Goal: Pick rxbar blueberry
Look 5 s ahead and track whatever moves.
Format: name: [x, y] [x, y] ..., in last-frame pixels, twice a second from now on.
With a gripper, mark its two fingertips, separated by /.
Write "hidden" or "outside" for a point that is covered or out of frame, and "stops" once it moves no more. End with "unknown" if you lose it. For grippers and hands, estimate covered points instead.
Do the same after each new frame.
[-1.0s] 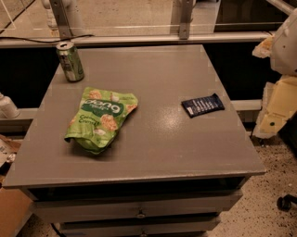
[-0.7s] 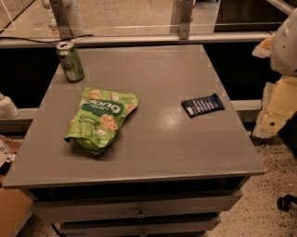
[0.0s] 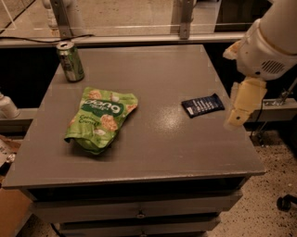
dark blue rxbar blueberry bar: [203, 106] [203, 106] [203, 106] [203, 106] [203, 106] [203, 106] [203, 107] [207, 102] [211, 83] [209, 81] [202, 66]
robot gripper: [232, 127]/[225, 56] [224, 125]/[219, 62] [217, 124]/[212, 68] [212, 122]/[207, 75] [209, 120]/[205, 84] [206, 117]/[203, 92] [204, 112]/[203, 98] [209, 108]/[207, 92] [213, 90]/[212, 74] [210, 88]/[210, 72] [203, 74]/[203, 57]

